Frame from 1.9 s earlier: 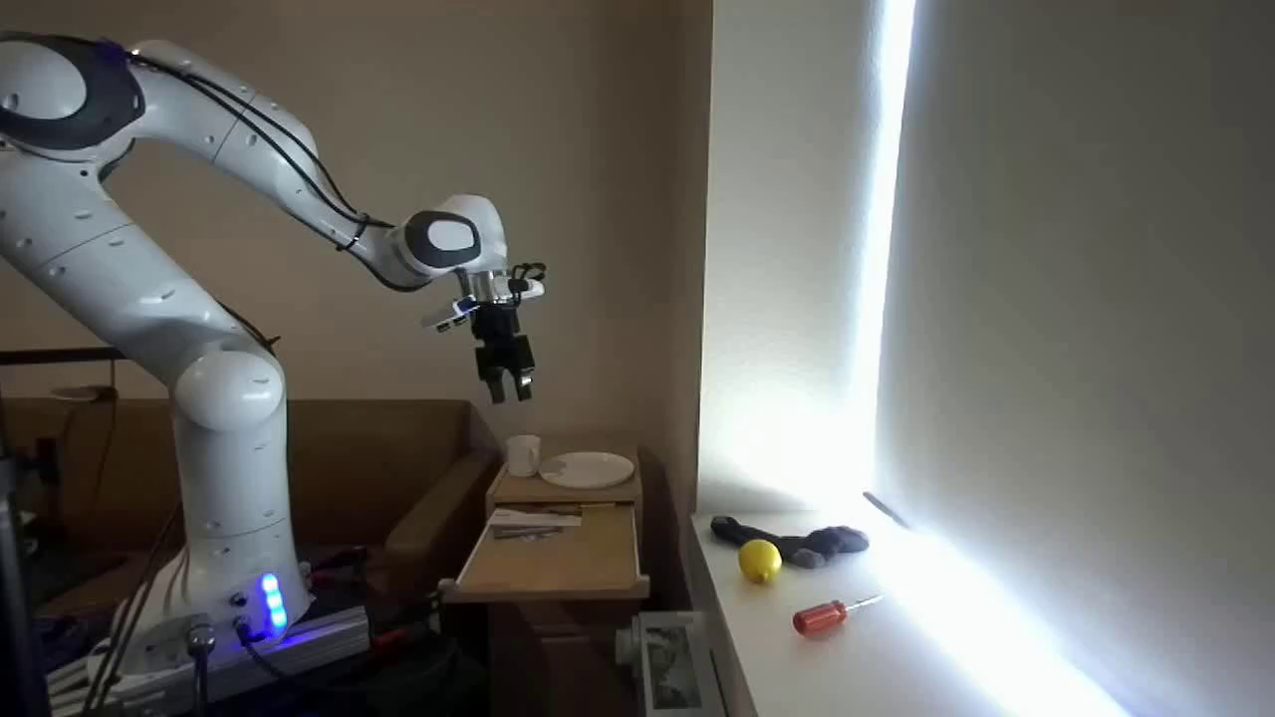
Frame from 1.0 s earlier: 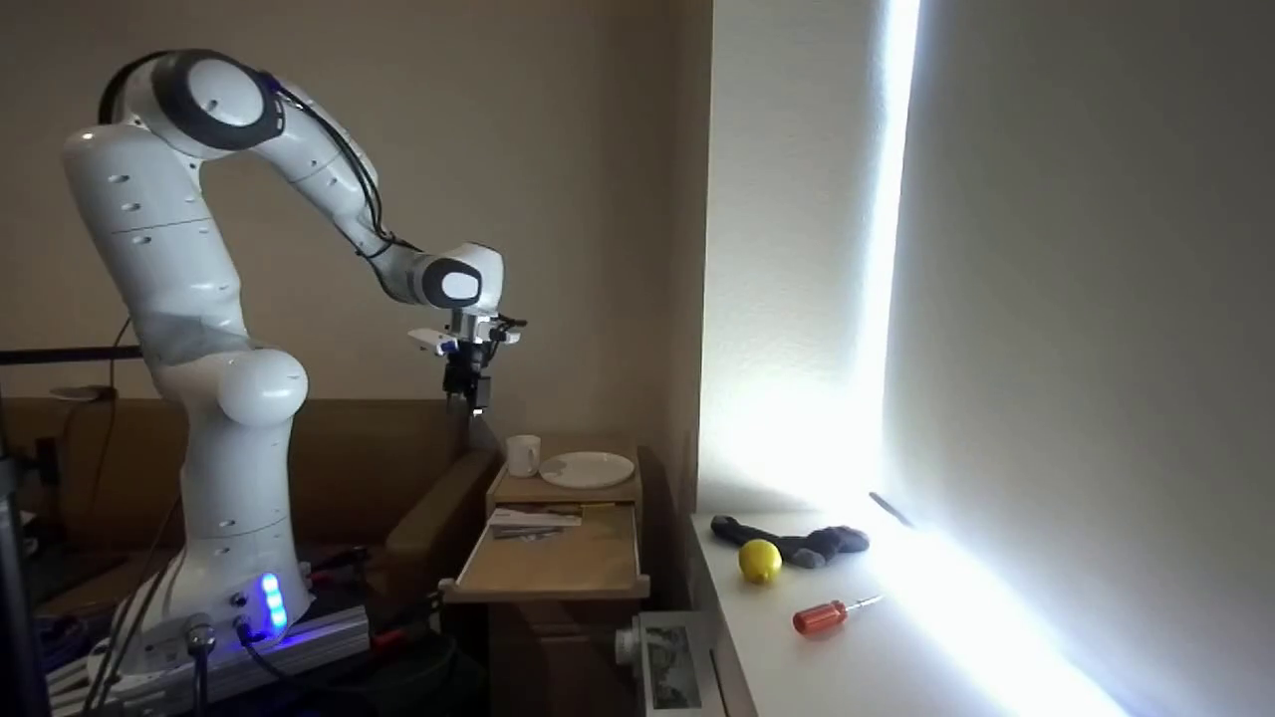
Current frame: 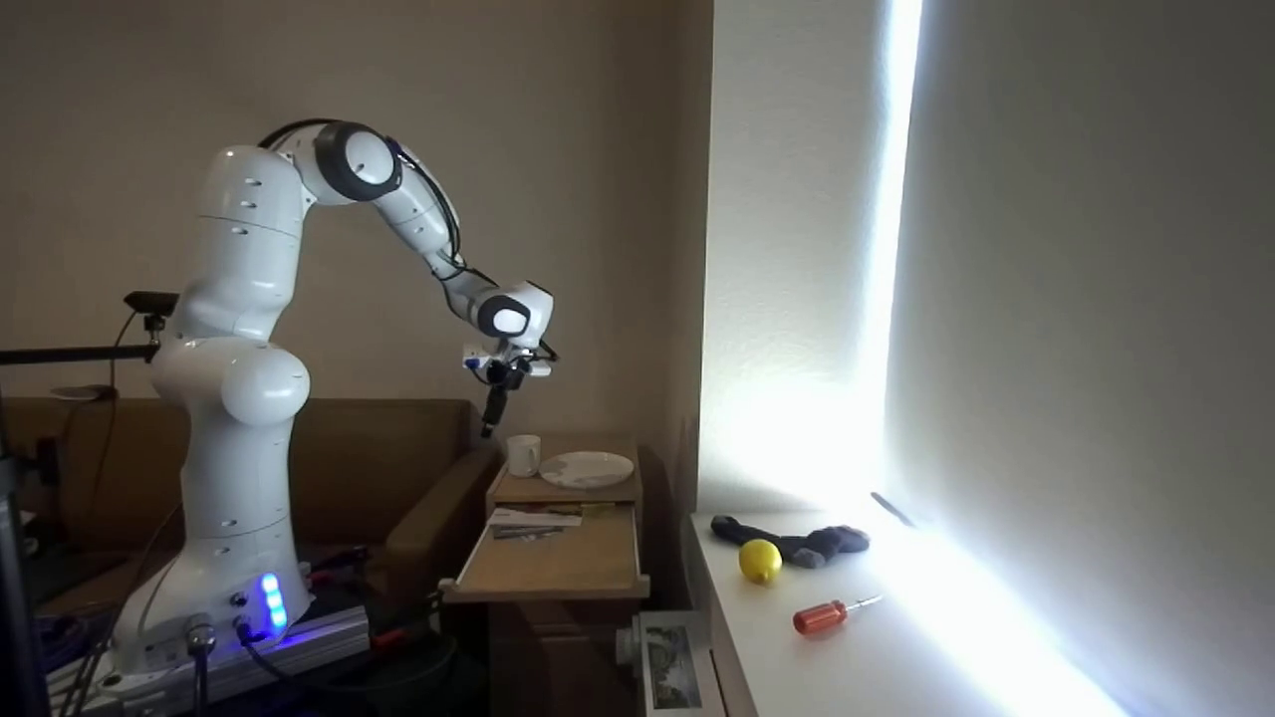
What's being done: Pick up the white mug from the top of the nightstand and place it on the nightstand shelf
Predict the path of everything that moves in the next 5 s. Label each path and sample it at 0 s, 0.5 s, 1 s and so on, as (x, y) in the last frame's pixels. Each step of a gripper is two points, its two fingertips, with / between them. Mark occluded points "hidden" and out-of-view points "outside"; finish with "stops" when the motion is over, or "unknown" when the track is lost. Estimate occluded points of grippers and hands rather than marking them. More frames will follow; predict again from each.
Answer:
gripper: (487, 438)/(486, 423) (495, 445)/(500, 431) (500, 441)/(518, 428) (505, 442)/(526, 430) (514, 449)/(539, 439) (520, 446)/(546, 436) (521, 452)/(547, 442) (519, 460)/(546, 451) (515, 467)/(542, 458) stops

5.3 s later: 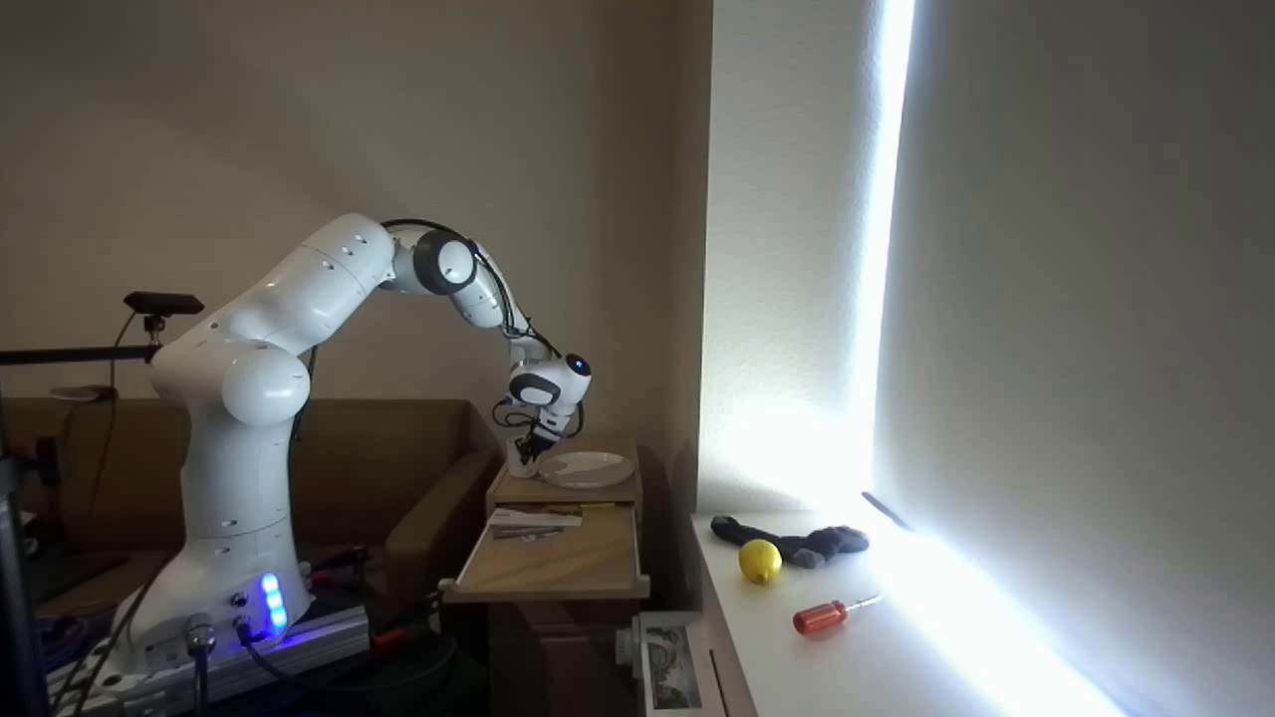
white mug: (522, 458) (522, 459) (522, 460) (517, 463) (528, 466) (532, 474) (526, 486) (532, 495) (543, 503) (554, 510) (556, 512)
gripper: (525, 465)/(532, 462) (529, 464)/(534, 462) (522, 452)/(527, 451) (516, 446)/(521, 446) (521, 447)/(526, 447) (532, 475)/(539, 473) (517, 488)/(523, 485) (524, 520)/(531, 518) (540, 518)/(547, 517) stops

